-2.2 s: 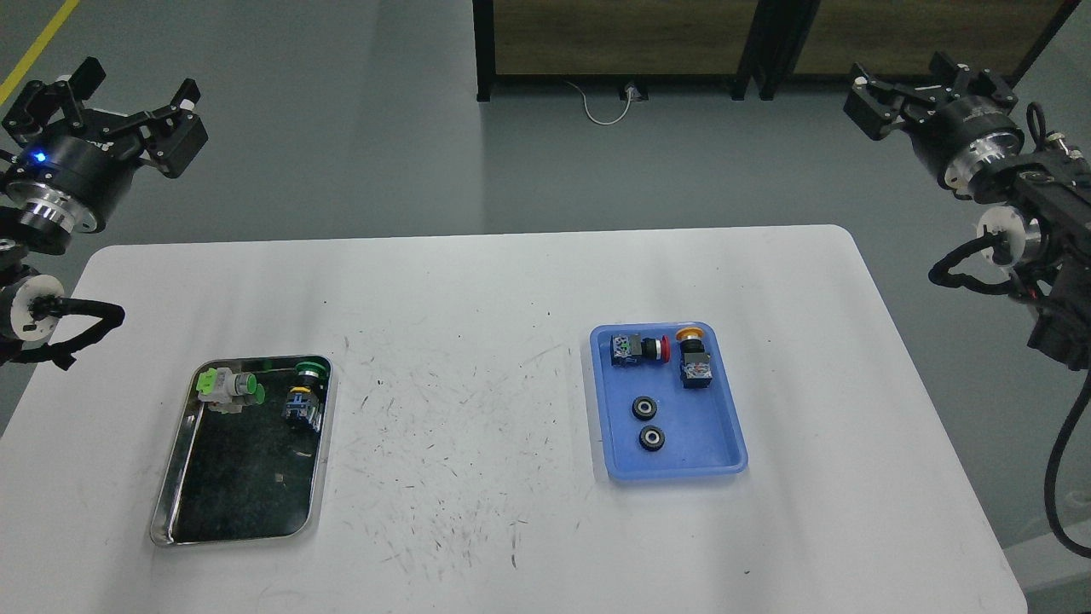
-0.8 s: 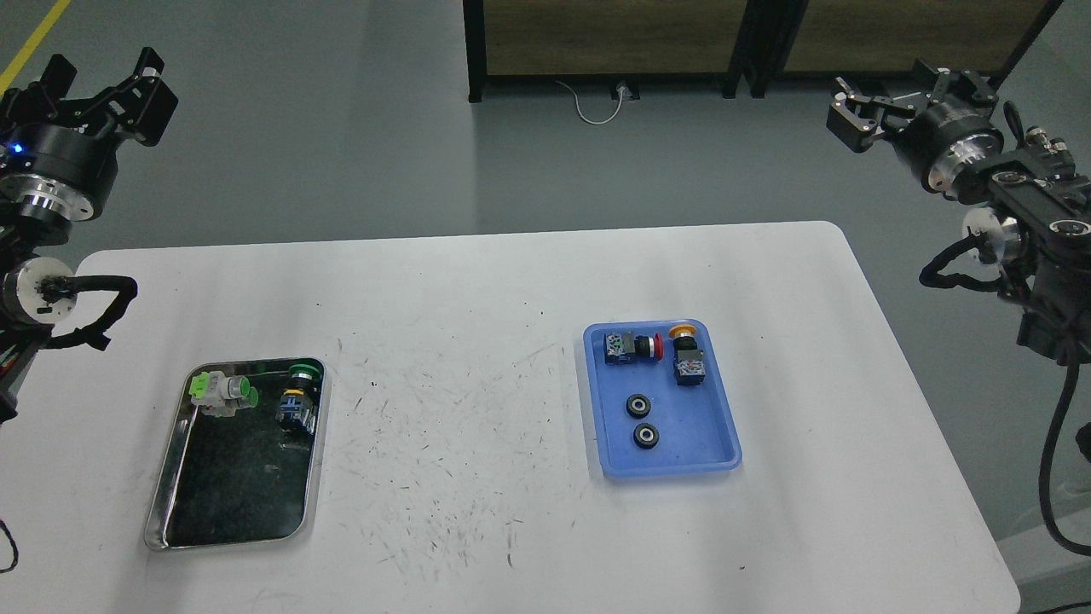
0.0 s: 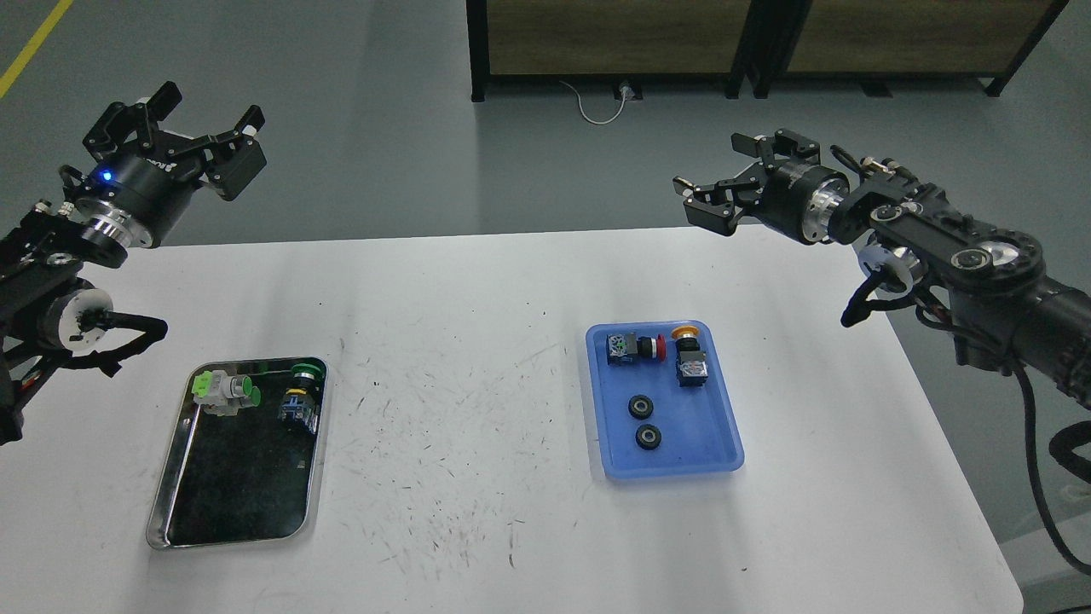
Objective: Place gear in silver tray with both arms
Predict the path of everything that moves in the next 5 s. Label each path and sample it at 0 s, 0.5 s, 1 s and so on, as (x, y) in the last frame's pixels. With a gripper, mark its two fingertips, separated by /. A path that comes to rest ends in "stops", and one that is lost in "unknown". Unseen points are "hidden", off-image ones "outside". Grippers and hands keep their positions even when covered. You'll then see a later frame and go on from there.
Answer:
robot's left gripper: (216, 72)/(239, 138) (235, 91)/(253, 154) (238, 82)/(256, 145) (254, 89)/(269, 151) (250, 95)/(264, 156) (245, 88)/(258, 150) (245, 93)/(258, 154) (244, 95)/(257, 156) stops
robot's right gripper: (717, 111)/(728, 171) (675, 202)/(695, 256) (661, 290)/(691, 334) (637, 305)/(663, 349) (632, 311)/(660, 356) (623, 343)/(656, 384) (629, 350)/(662, 391) (627, 357)/(657, 395) (628, 359)/(652, 390) (625, 364)/(646, 389) (630, 368)/(648, 389)

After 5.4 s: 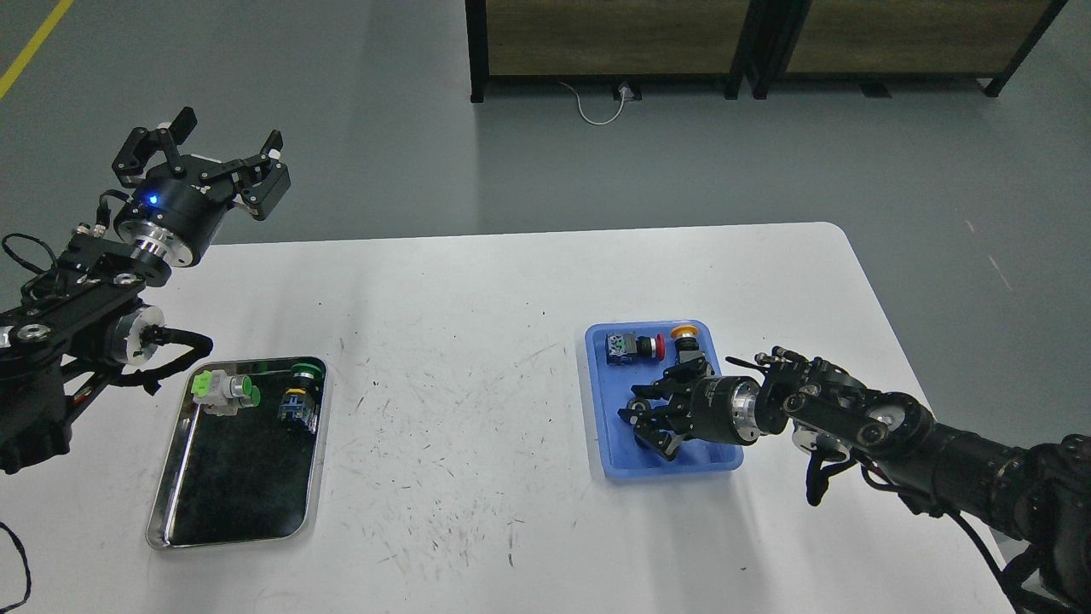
small black gear: (639, 408) (632, 394) (554, 405) (488, 457) (493, 455) (493, 462) (493, 462) (493, 462) hidden (493, 462) (493, 462)
robot's left gripper: (236, 99)/(248, 160) (237, 100)/(248, 160) (243, 97)/(254, 158) (266, 105)/(275, 164) (269, 104)/(278, 164) (265, 103)/(274, 163) (343, 154)/(341, 207) (549, 315)/(524, 353) (558, 424)/(526, 456) (533, 435)/(501, 468) (515, 438)/(487, 467)
robot's right gripper: (631, 373)/(642, 387) (635, 351)/(644, 364) (539, 370)/(551, 382) (464, 425)/(479, 437) (474, 418)/(494, 432) (469, 357)/(505, 392) (628, 173)/(641, 226) (804, 82)/(797, 146) (816, 80)/(809, 144) (810, 87)/(804, 150) (808, 90)/(803, 153)

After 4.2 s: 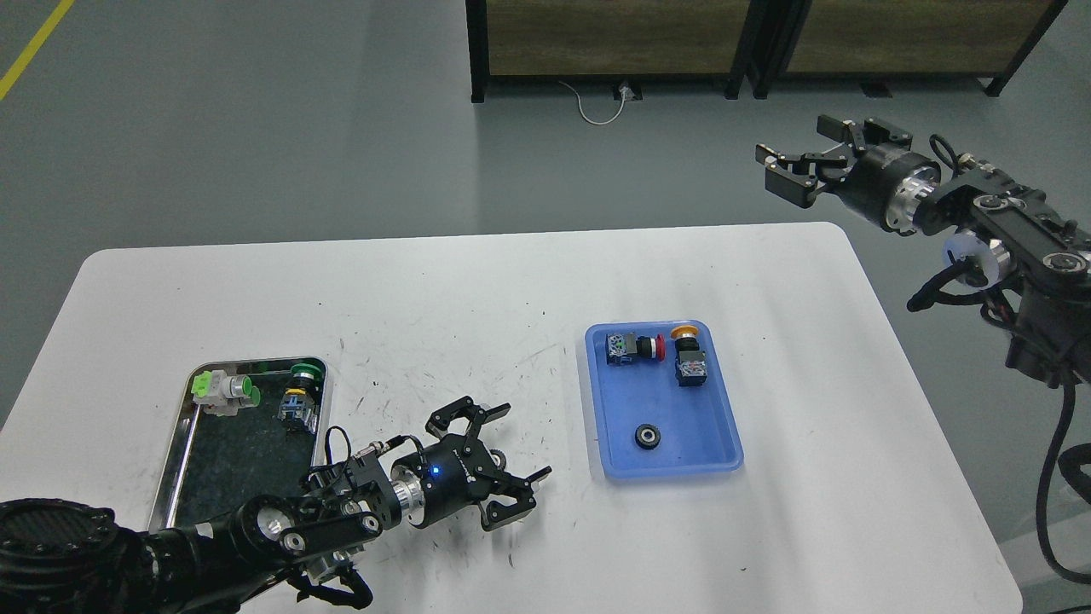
small black gear: (493, 462) (493, 462) (493, 462) (493, 462) (493, 462) (493, 460) (493, 453) (429, 423) (330, 387) (287, 433) (264, 476)
robot's left gripper: (548, 428)/(516, 461) (526, 437)/(495, 468) (509, 432)/(484, 461) (499, 441)/(477, 470) (499, 446)/(480, 471) (500, 447)/(485, 466) (499, 454)/(490, 465) (460, 383)/(452, 396) (335, 380)/(327, 395) (280, 470)/(269, 486) (256, 485)/(241, 506)
robot's right gripper: (812, 86)/(805, 149) (808, 88)/(803, 152) (808, 92)/(802, 155) (802, 97)/(797, 159) (798, 101)/(795, 163) (799, 101)/(795, 163) (799, 102)/(795, 163) (796, 99)/(793, 161) (791, 97)/(787, 158) (786, 96)/(783, 158) (767, 107)/(765, 167)

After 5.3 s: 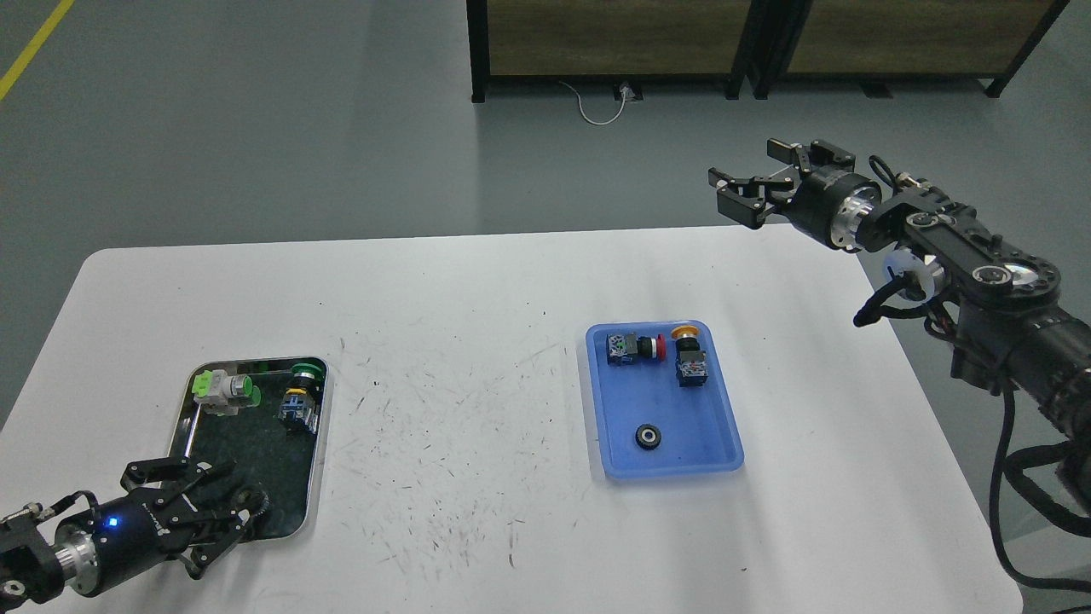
small black gear: (648, 437) (648, 437) (648, 437) (648, 437) (648, 437) (648, 437) (648, 437) (649, 434) (645, 408) (555, 401) (488, 445)
robot's left gripper: (256, 473)/(234, 504) (227, 373)/(209, 423) (207, 217)/(209, 275) (221, 195)/(224, 254) stops
robot's right gripper: (759, 113)/(758, 173) (702, 153)/(714, 208) (680, 269)/(706, 315) (653, 374)/(687, 412) (635, 379)/(667, 413) (627, 385)/(655, 414) (631, 398)/(654, 420) (634, 405)/(646, 415) (641, 376)/(650, 386) (521, 366)/(533, 376) (465, 421)/(482, 431)

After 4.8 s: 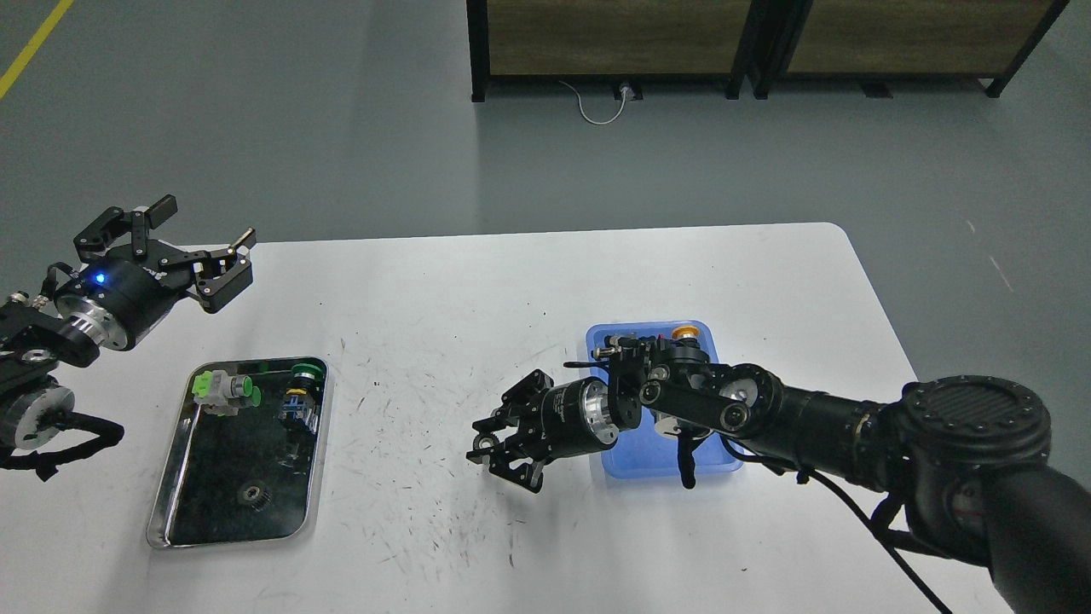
robot's left gripper: (217, 194)/(220, 253) (223, 198)/(225, 256) (246, 204)/(246, 261) (445, 295)/(430, 343) (514, 402)/(493, 445) (526, 421)/(500, 461) (522, 426)/(497, 464) (516, 424)/(498, 452) (494, 424)/(478, 450) (495, 433)/(484, 450) (496, 435)/(489, 447)
robot's right gripper: (467, 410)/(481, 419) (477, 396)/(514, 419) (488, 315)/(526, 350) (654, 144)/(672, 196) (696, 120)/(712, 174) (695, 124)/(711, 178) (696, 126)/(712, 180) stops

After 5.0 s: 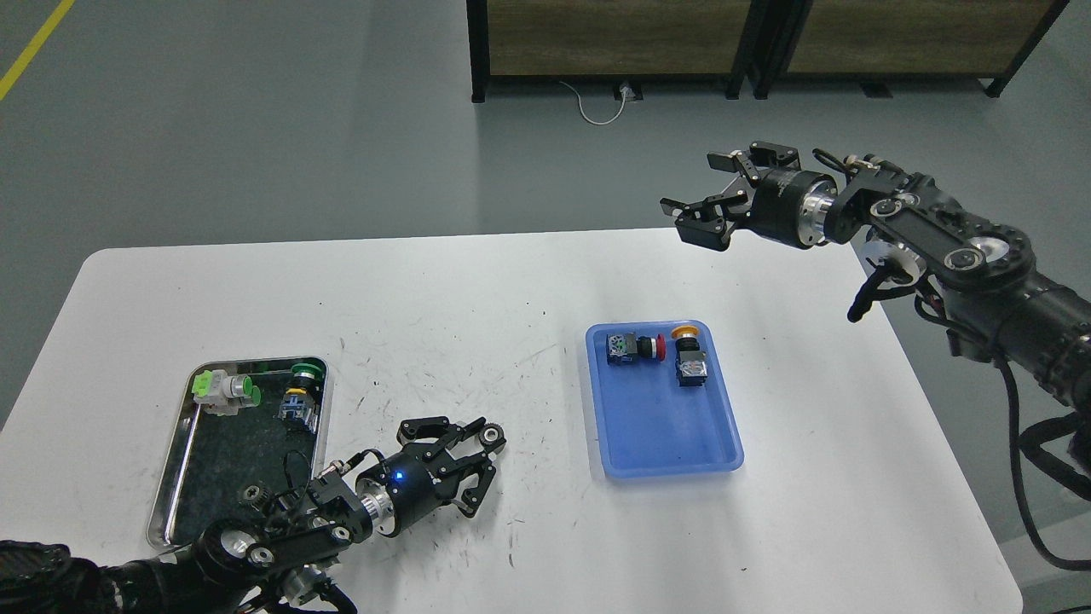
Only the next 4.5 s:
small black gear: (491, 435) (390, 377) (284, 410) (225, 435) (224, 442) (235, 446) (244, 449) stops
robot's left gripper: (496, 434)/(488, 446) (394, 363)/(389, 378) (283, 404)/(277, 420) (233, 429)/(226, 447) (242, 438)/(234, 460) (230, 413)/(215, 466) (181, 249)/(174, 306) (216, 82)/(217, 150) outside/(225, 26) unknown
robot's right gripper: (691, 132)/(708, 185) (693, 131)/(709, 185) (696, 130)/(712, 184) (682, 136)/(700, 188) (670, 141)/(688, 193) (673, 140)/(691, 194) (733, 80)/(741, 142) (908, 19)/(884, 91) outside/(905, 40) unknown

